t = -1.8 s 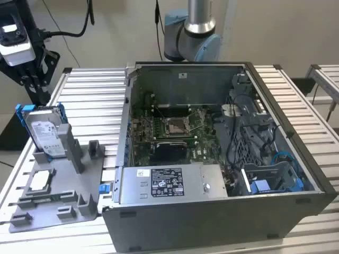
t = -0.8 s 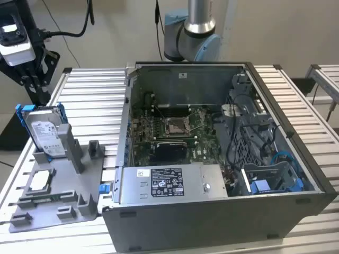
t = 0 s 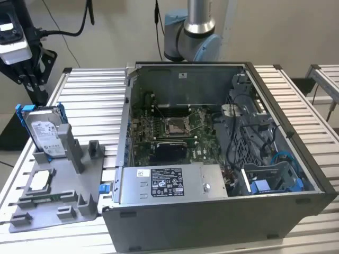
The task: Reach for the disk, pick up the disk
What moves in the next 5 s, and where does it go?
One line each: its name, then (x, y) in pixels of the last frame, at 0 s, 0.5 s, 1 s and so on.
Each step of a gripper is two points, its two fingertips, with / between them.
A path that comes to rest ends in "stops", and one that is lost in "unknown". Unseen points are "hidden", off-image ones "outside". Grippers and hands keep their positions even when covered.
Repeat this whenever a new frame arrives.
black robot gripper: (38, 104)/(42, 103) (33, 102)/(38, 101) (29, 100)/(33, 99) (25, 98)/(29, 97) (22, 97)/(26, 96) stops

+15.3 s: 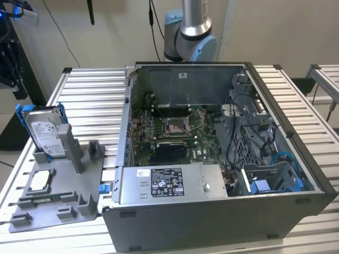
black robot gripper: (21, 99)/(23, 96) (20, 101)/(23, 95) (19, 105)/(25, 94) (19, 108)/(26, 93) (20, 110)/(27, 94) (21, 111)/(28, 96) (22, 112)/(28, 97) (22, 114)/(29, 99) (23, 116)/(31, 101) (25, 119)/(32, 103) (26, 121)/(33, 106)

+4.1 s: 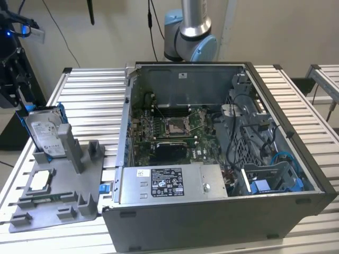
black robot gripper: (23, 116)/(31, 101) (25, 119)/(32, 104) (27, 122)/(34, 106) (28, 124)/(35, 109) (31, 128)/(37, 112) (33, 131)/(39, 115) (34, 133)/(40, 118) (35, 134)/(41, 119) stops

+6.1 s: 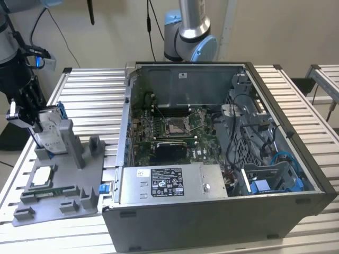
hard disk in blue caddy: (47, 130) (47, 130) (47, 130) (47, 131) (47, 130) (46, 128) (45, 127) (45, 125) (43, 121) (41, 118) (40, 115)
black robot gripper: (38, 132)/(40, 126) (38, 132)/(40, 126) (38, 133)/(40, 127) (38, 133)/(40, 127) (37, 132)/(40, 126) (36, 131)/(38, 124) (35, 129)/(37, 122) (33, 127)/(36, 121) (31, 123)/(34, 117) (30, 120)/(32, 113) (28, 116)/(30, 110)

